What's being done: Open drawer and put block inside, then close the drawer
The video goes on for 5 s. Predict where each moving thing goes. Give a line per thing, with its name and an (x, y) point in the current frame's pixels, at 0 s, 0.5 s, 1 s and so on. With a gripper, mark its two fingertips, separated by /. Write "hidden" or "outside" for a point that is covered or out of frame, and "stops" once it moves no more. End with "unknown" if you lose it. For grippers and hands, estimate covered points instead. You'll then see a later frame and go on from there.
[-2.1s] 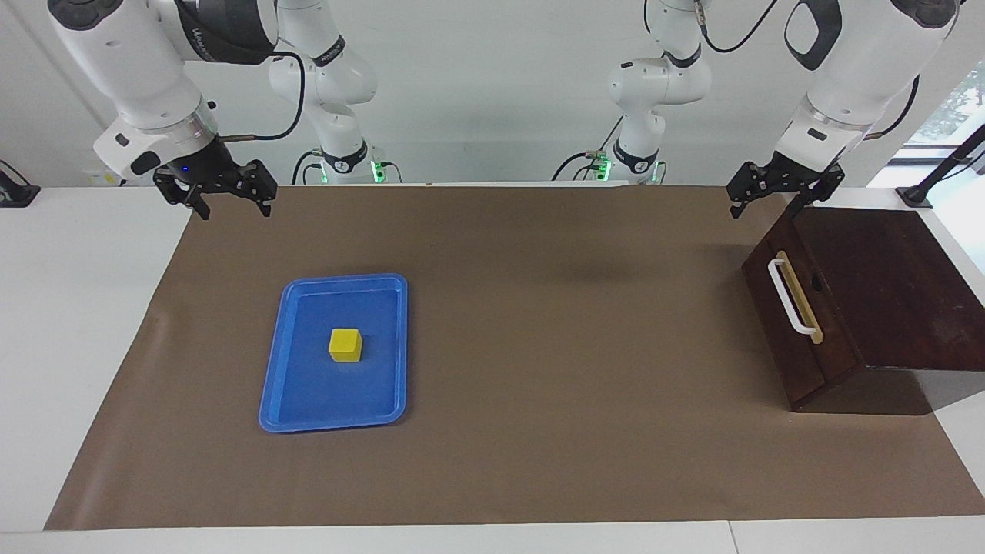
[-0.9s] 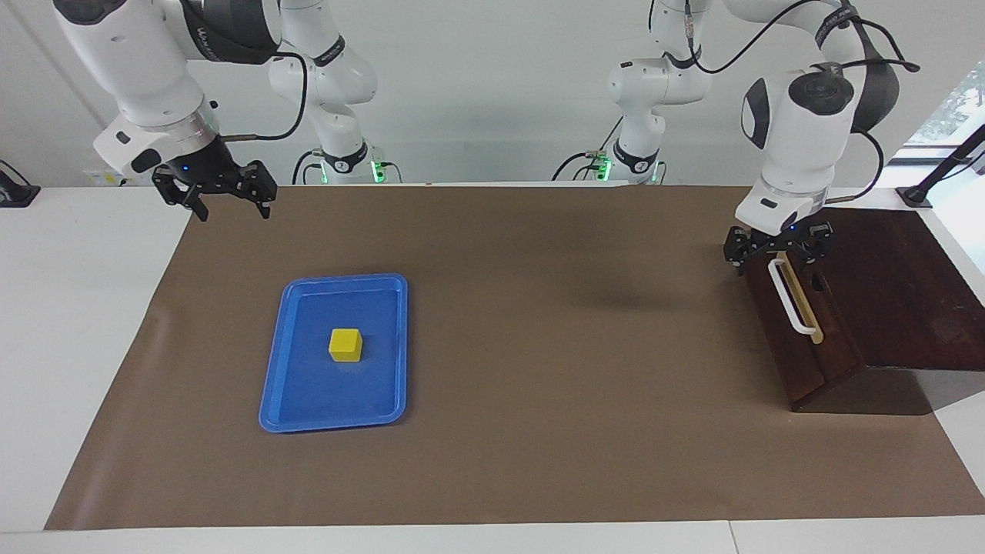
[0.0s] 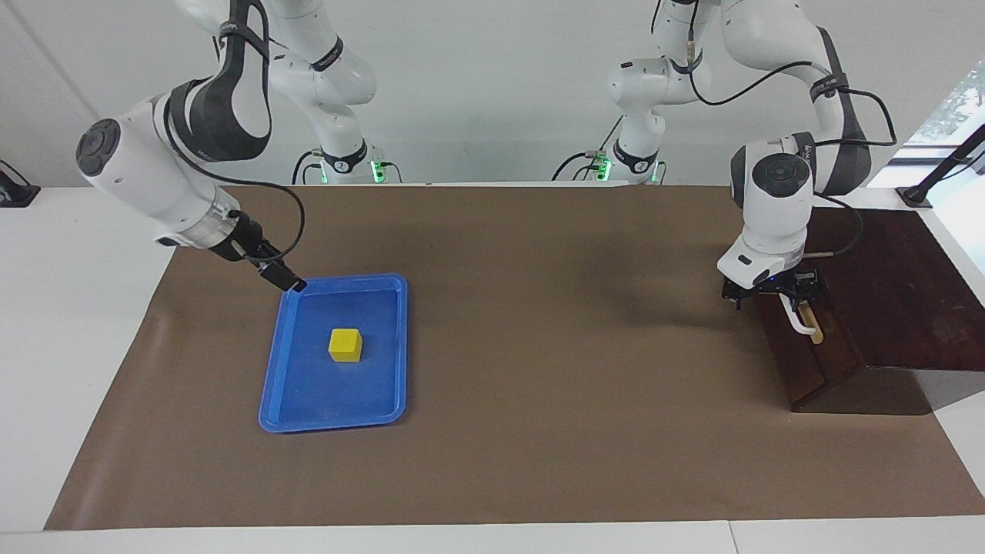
yellow block: (346, 345) (346, 345) (346, 345) (346, 345) (348, 345) (353, 346) (363, 326) (434, 299) (501, 281) (522, 274) (524, 273)
wooden drawer with white handle: (851, 302) (851, 302) (851, 302) (773, 302) (760, 302) (768, 303) stops
robot's left gripper: (742, 307)/(794, 308) (752, 308)/(804, 309) (742, 310)/(793, 311) (659, 314)/(707, 316) (650, 312)/(697, 313) (662, 307)/(711, 307) (635, 291)/(681, 279) (626, 283)/(641, 249) (626, 283)/(641, 249) (625, 283)/(639, 248) (568, 268)/(592, 236)
robot's right gripper: (291, 269)/(305, 300) (320, 297)/(322, 334) (332, 321)/(331, 359) (338, 324)/(338, 361) (342, 334)/(341, 357) (348, 337)/(347, 358) (355, 318)/(358, 340) (441, 283)/(447, 306) (492, 269)/(498, 292) (514, 262)/(520, 285) (512, 263)/(518, 286)

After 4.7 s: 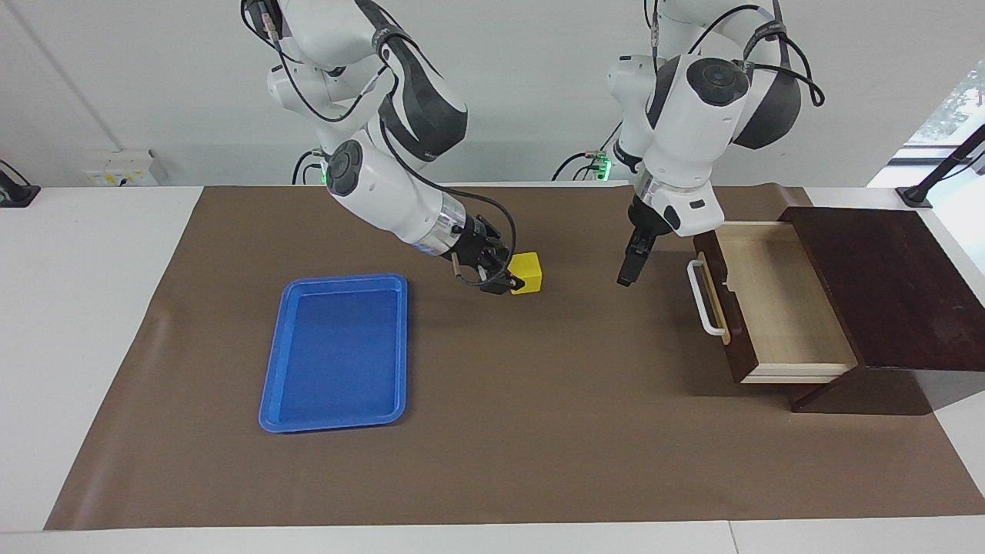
yellow block: (525, 272) (523, 274) (521, 275) (520, 275) (520, 275) (533, 275) (597, 271) (706, 263) (754, 284) (761, 295) (773, 296)
robot's left gripper: (625, 283)/(637, 247) (556, 269)/(577, 236) (567, 288)/(558, 250) (539, 288)/(530, 250) (536, 289)/(529, 267) (537, 288)/(530, 266) (611, 278)/(601, 254) (759, 283)/(752, 258) (778, 302)/(774, 280) (768, 298)/(760, 260) (699, 313)/(691, 275)
robot's right gripper: (513, 262)/(519, 286) (512, 263)/(518, 286) (509, 264)/(515, 288) (509, 264)/(515, 288) (510, 264)/(516, 287) (511, 263)/(516, 287) (496, 259)/(504, 300) (416, 275)/(426, 314) (322, 264)/(357, 284) (233, 234)/(287, 235) (216, 205)/(273, 204)

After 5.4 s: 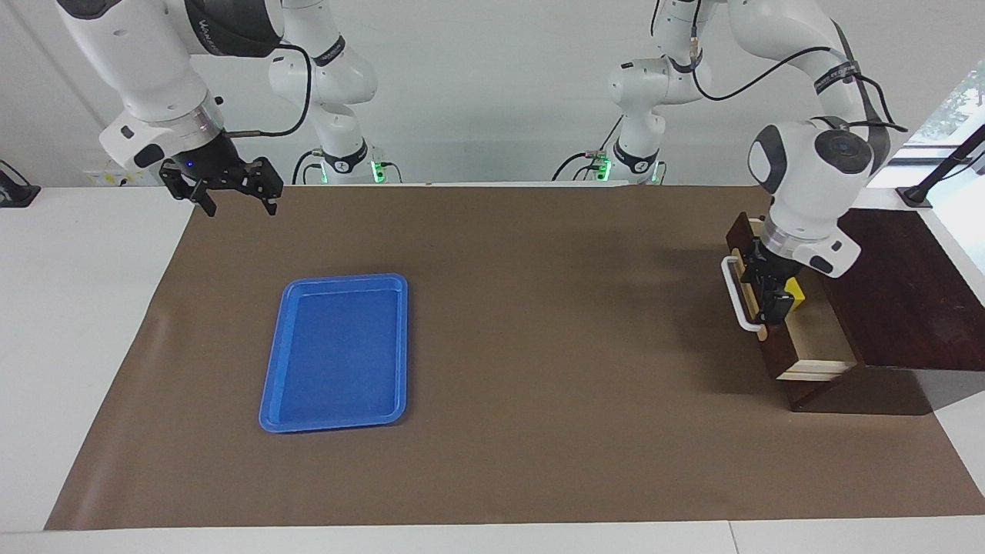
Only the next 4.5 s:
wooden drawer with white handle: (805, 300) (851, 302) stops
robot's left gripper: (760, 321)/(747, 284) (813, 314)/(798, 277) (775, 294)/(783, 258) (721, 236)/(764, 221) (727, 226)/(775, 218) (723, 221)/(774, 217) (722, 217)/(773, 213) (724, 212)/(776, 208) (729, 212)/(780, 208) (734, 212)/(784, 208)

